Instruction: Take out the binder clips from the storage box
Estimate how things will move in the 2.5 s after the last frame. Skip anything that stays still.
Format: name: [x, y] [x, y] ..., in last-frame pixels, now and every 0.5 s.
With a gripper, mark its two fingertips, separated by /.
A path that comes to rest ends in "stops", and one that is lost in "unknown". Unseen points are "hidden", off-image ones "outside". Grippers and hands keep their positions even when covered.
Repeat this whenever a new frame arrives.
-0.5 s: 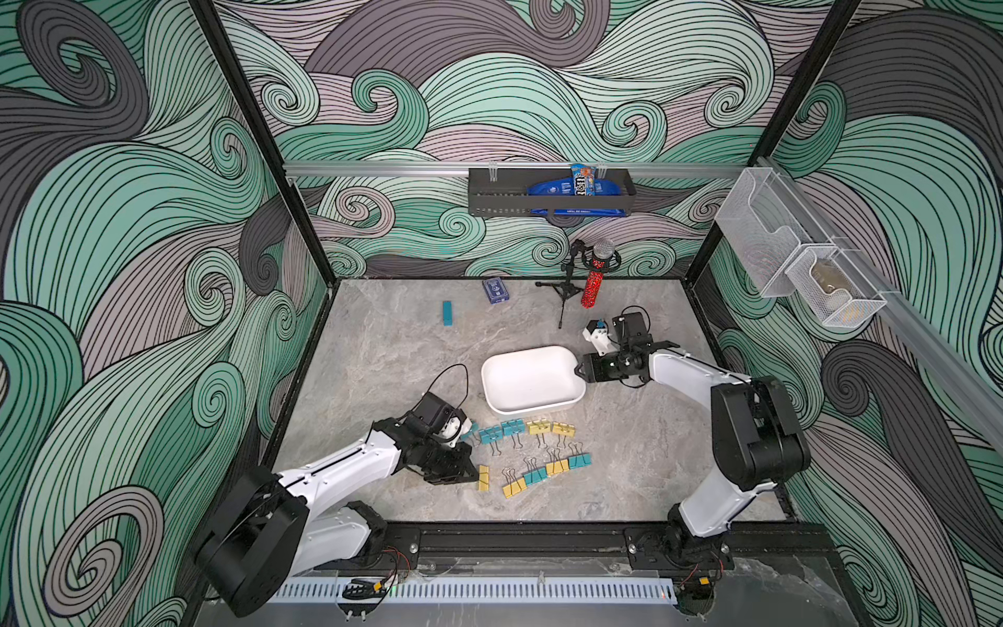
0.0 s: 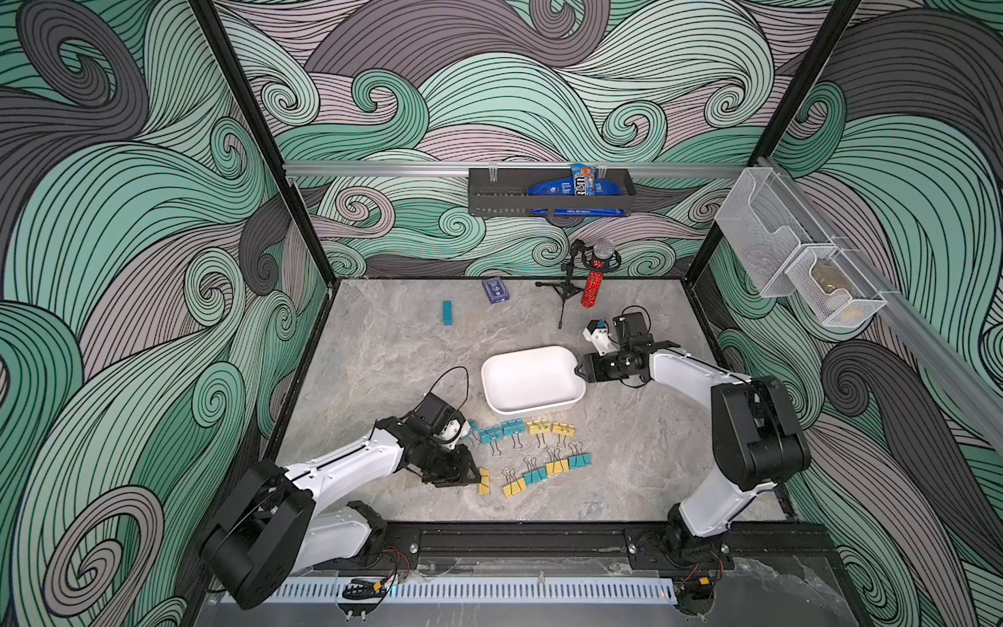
left gripper: [480, 473]/[476, 483] [492, 417]/[487, 428] [420, 381]/[434, 378] [370, 368]/[404, 365] [367, 360]/[406, 358] [367, 354]/[409, 351]
right gripper: [577, 373]/[575, 367] [585, 367]/[583, 359] [611, 345]/[610, 335] [633, 364]/[661, 362] [639, 355]/[679, 355] [639, 350]/[682, 350]

